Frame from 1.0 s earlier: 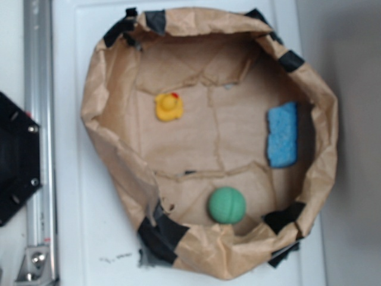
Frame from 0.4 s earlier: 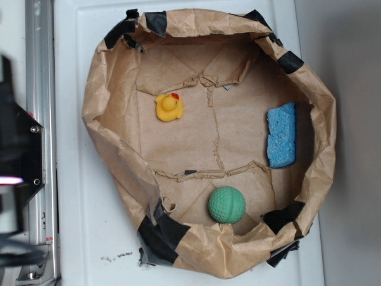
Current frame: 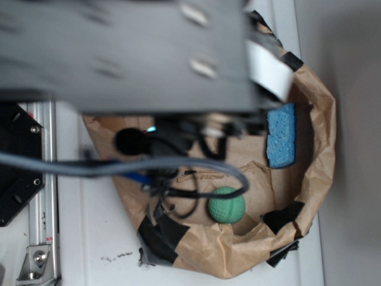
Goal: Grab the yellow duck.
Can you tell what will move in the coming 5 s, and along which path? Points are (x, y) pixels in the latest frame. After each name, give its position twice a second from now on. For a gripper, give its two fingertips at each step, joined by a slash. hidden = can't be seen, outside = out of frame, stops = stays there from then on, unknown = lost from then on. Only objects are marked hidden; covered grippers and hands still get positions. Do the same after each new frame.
yellow rubber duck: hidden hidden hidden (166, 107) (152, 105) (144, 103) hidden (145, 104) (149, 108) (152, 112) (153, 113)
black robot gripper: (170, 152)/(170, 69) (173, 138)/(175, 74) (169, 130)/(170, 70) (175, 131)/(176, 77) (154, 129)/(157, 77) (137, 114)/(148, 67) (152, 104)/(158, 60) (162, 123)/(167, 78) (152, 125)/(162, 83) (147, 110)/(157, 69) (149, 109)/(162, 67)

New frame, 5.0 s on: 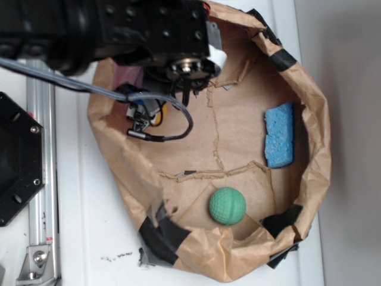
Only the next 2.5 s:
yellow rubber duck: (153, 113) hidden hidden hidden hidden (175, 85)
black robot gripper: (149, 109)/(162, 67) (157, 125)/(167, 90) (164, 130)/(170, 100) (168, 118)/(172, 90) (173, 107)/(174, 81) (177, 98)/(175, 73)

